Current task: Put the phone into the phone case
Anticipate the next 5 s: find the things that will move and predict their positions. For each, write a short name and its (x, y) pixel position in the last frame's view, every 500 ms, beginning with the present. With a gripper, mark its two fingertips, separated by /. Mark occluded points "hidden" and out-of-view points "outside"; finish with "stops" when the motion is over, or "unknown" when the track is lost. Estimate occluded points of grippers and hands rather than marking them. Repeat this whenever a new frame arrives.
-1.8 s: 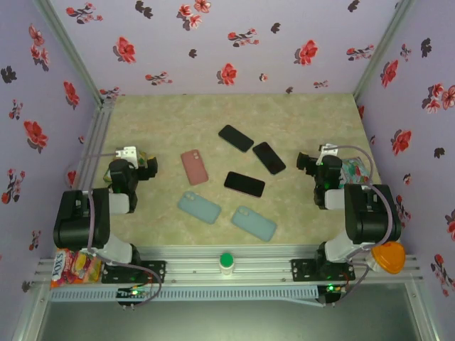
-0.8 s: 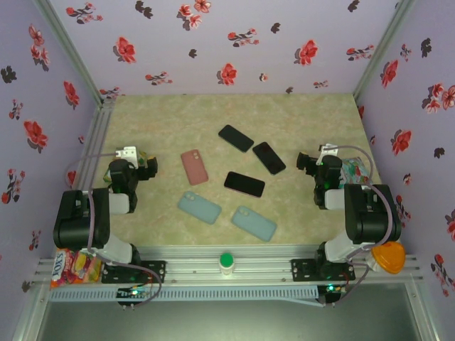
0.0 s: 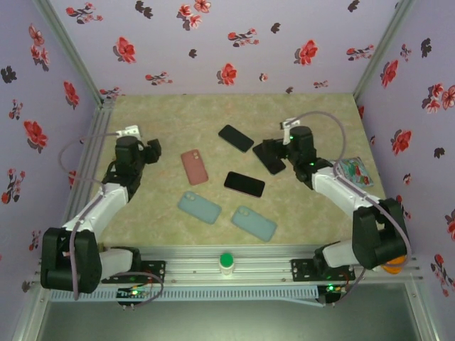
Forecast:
robot's left gripper: (138, 145)/(154, 141) (155, 161)/(170, 157) (154, 159)/(169, 155) (154, 160)/(169, 156) (153, 158)/(168, 155) (153, 159)/(168, 155) (152, 159)/(167, 156) (152, 159)/(167, 156) (152, 160)/(167, 156) (159, 163)/(174, 160) (173, 169)/(185, 167)
robot's right gripper: (269, 140)/(293, 137) (242, 173)/(263, 163) (238, 179)/(257, 169) (237, 185)/(256, 176) (239, 189)/(258, 181) (236, 192)/(255, 182) (234, 192)/(252, 180) (235, 195)/(252, 181) (238, 192)/(250, 182) stops

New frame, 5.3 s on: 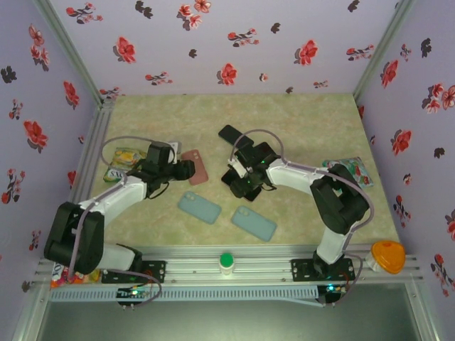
black phone with pink edge: (241, 184) (242, 182) (242, 182) (243, 183) (243, 183) (243, 183) (243, 183) (243, 183) (244, 182) (243, 173) (243, 162)
robot's left gripper: (182, 167)/(193, 167) (206, 163)/(215, 162) (220, 166)/(227, 165) (224, 171)/(229, 168) (227, 172)/(231, 170) (229, 176)/(233, 174) (231, 179)/(235, 177) (233, 179)/(234, 178) (235, 177)/(235, 177) (233, 169)/(234, 168) (231, 156)/(232, 156)
robot's right gripper: (237, 190)/(249, 181) (238, 187)/(250, 177) (238, 187)/(250, 177) (238, 190)/(251, 180) (239, 190)/(251, 180) (239, 190)/(251, 180) (239, 190)/(251, 180) (239, 190)/(251, 180) (240, 190)/(252, 180) (245, 181)/(264, 171) (263, 168)/(277, 172)

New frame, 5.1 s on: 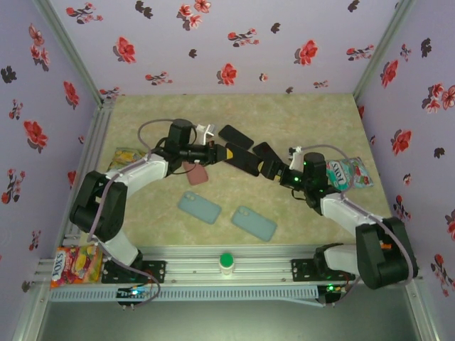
robot's left gripper: (231, 156)/(232, 155) (232, 155)/(232, 154) (232, 155)/(233, 155) (231, 155)/(232, 154) (229, 156)/(233, 153) (228, 156)/(233, 152) (215, 152)/(220, 148) (187, 159)/(193, 155) (183, 177)/(190, 172) (185, 180)/(191, 176) (191, 177)/(198, 174)
robot's right gripper: (260, 166)/(271, 171) (256, 160)/(261, 164) (252, 160)/(256, 163) (254, 160)/(255, 162) (254, 158)/(255, 159) (255, 160)/(255, 160) (257, 161)/(257, 161) (257, 162)/(257, 162) (255, 161)/(256, 162) stops

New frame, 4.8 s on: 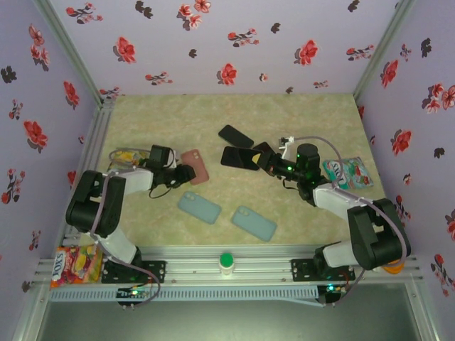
black phone with pink edge: (241, 158) (241, 158) (241, 158) (228, 163) (218, 163) (219, 165) (220, 167) (220, 168) (217, 168) stops
pink phone case: (195, 167) (203, 163) (203, 163) (200, 163) (201, 164) (205, 167) (210, 169) stops
robot's left gripper: (189, 179)/(195, 175) (198, 175)/(205, 172) (198, 169)/(204, 166) (176, 147)/(182, 142) (180, 148)/(186, 143) (186, 152)/(192, 148) (191, 161)/(197, 157) (192, 167)/(198, 163) stops
robot's right gripper: (254, 159)/(254, 159) (254, 159)/(254, 159) (254, 159)/(255, 159) (238, 162)/(239, 163) (229, 163)/(229, 163) (229, 162)/(229, 163) (230, 165)/(231, 166) (231, 169)/(232, 169) (228, 167)/(229, 168) stops

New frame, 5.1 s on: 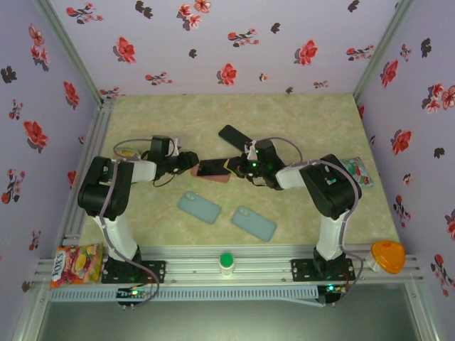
robot's right gripper: (226, 166)/(227, 167) (224, 165)/(225, 165) (221, 164)/(222, 165) (220, 164)/(221, 165) (219, 164)/(222, 166) (215, 165)/(222, 170) (214, 163)/(223, 168) (216, 168)/(227, 172) stops

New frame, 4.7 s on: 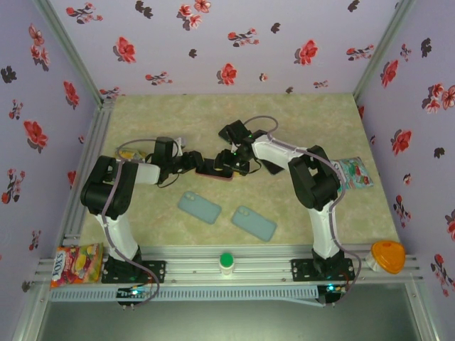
robot's right gripper: (218, 169)/(233, 173) (217, 169)/(233, 174) (216, 169)/(234, 173) (215, 169)/(234, 173) (216, 169)/(235, 173) (218, 168)/(238, 172) (229, 172)/(238, 174) stops

